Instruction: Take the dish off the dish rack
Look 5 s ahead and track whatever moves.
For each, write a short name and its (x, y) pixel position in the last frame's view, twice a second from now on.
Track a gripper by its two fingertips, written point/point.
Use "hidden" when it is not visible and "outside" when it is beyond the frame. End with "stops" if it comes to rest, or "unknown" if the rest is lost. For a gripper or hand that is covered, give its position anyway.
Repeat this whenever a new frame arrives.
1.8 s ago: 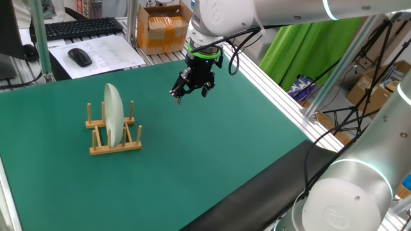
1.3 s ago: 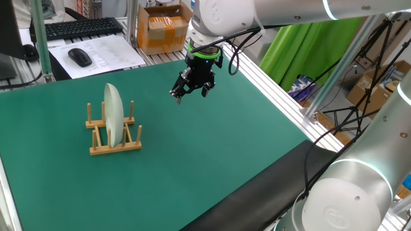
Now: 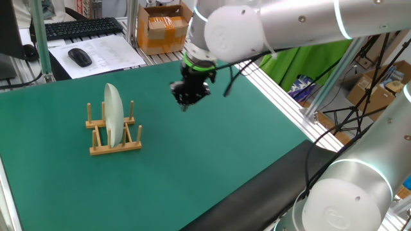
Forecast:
gripper: (180, 109)/(185, 109) (170, 104)/(170, 104) (163, 109)/(163, 109) (164, 109)/(164, 109) (164, 109)/(164, 109) (164, 109)/(164, 109) (164, 109)/(164, 109) (157, 107)/(160, 107) (137, 100)/(144, 101) (122, 98)/(135, 99) (107, 97)/(129, 100)

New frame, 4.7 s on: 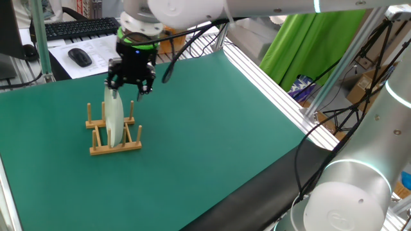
pale green dish: (114, 116) (114, 116) (114, 116) (112, 116) (111, 116) (109, 116) (95, 110) (94, 107) (98, 102) (102, 98) (107, 96)
wooden dish rack: (114, 132) (114, 132) (114, 132) (112, 131) (109, 130) (106, 130) (83, 125) (76, 124) (75, 125) (73, 126) (65, 135)
gripper: (113, 98)/(130, 100) (107, 95)/(128, 97) (104, 96)/(125, 98) (101, 102)/(121, 104) (102, 104)/(119, 106) (107, 104)/(115, 105) (109, 103)/(113, 103) (111, 101)/(113, 101) (116, 95)/(118, 95) (123, 89)/(125, 89) (128, 87)/(130, 87)

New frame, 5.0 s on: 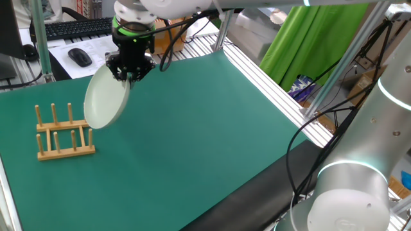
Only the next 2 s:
pale green dish: (107, 96) (121, 96) (128, 126) (127, 134) (127, 135)
gripper: (125, 87)/(128, 87) (138, 88)/(141, 88) (147, 90)/(152, 89) (144, 90)/(156, 89) (149, 91)/(150, 91)

